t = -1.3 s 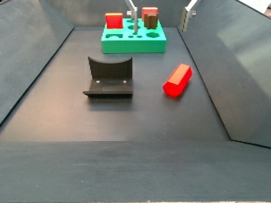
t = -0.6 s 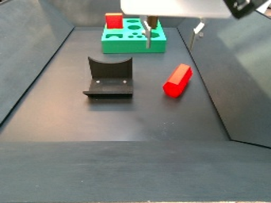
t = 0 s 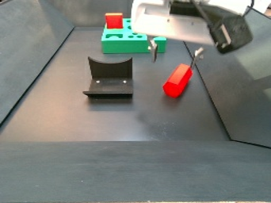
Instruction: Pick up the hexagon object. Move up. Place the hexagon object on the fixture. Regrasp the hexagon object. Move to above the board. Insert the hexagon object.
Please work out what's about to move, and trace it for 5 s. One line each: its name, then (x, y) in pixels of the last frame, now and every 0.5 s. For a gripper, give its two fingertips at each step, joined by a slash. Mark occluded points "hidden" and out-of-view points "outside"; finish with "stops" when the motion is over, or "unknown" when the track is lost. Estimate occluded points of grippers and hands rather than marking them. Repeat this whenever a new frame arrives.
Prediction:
red hexagonal peg: (178, 81) (177, 80) (176, 80) (176, 79) (177, 74) (178, 68) (179, 61) (181, 47) (180, 27) (173, 7) (160, 1)
gripper: (155, 61)/(188, 67) (157, 72)/(187, 81) (158, 81)/(186, 92) (165, 85)/(177, 90) (165, 84)/(177, 89) (164, 83)/(177, 88) (167, 69)/(181, 73) (169, 54)/(184, 59) (173, 34)/(189, 39) (161, 12)/(178, 15) outside/(166, 1)

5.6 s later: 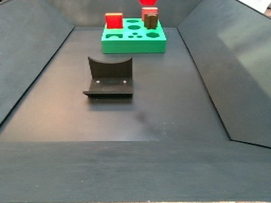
red hexagonal peg: (148, 1) (138, 7) (120, 16) (115, 34) (111, 52) (110, 69) stops
gripper: outside (127, 15)/(143, 16) (109, 25)/(127, 26) (100, 38)/(117, 37) (103, 65)/(117, 64) (102, 80)/(115, 80) (93, 80)/(124, 80) (88, 63)/(121, 62) (85, 40)/(121, 39) (88, 8)/(124, 6) (89, 8)/(124, 5)

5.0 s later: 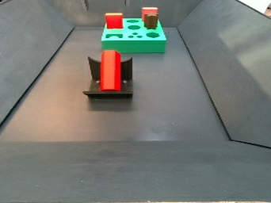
red hexagonal peg: (111, 71) (111, 71) (111, 71) (111, 71) (111, 71) (111, 71) (111, 71) (111, 71) (111, 71) (111, 65) (111, 56)
gripper: (89, 8)/(124, 5) (88, 9)/(124, 6) (89, 8)/(126, 6) (89, 6)/(127, 5) (88, 5)/(127, 3) (89, 9)/(127, 6) (95, 37)/(129, 34) (96, 57)/(128, 55) (96, 69)/(127, 67) (105, 69)/(119, 68) (105, 54)/(120, 53)

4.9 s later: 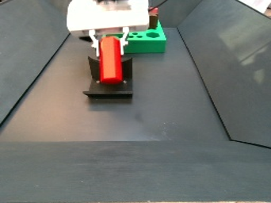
red hexagonal peg: (111, 60) (113, 39) (116, 19) (117, 6) hidden hidden hidden hidden hidden hidden (148, 2)
gripper: (105, 58)/(119, 57) (106, 38)/(122, 36) (107, 13)/(125, 11) outside outside outside outside outside outside outside outside

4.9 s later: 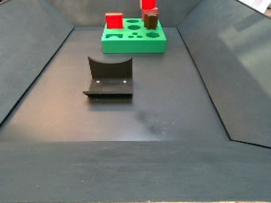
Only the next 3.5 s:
red hexagonal peg: (148, 1) (149, 5) (151, 9) (153, 14) (154, 19) (153, 20) (154, 23) (154, 26)
gripper: outside outside (147, 0)/(158, 1) (148, 9)/(158, 10) (148, 14)/(158, 15) (148, 15)/(158, 16) (148, 17)/(158, 18) (149, 22)/(158, 23)

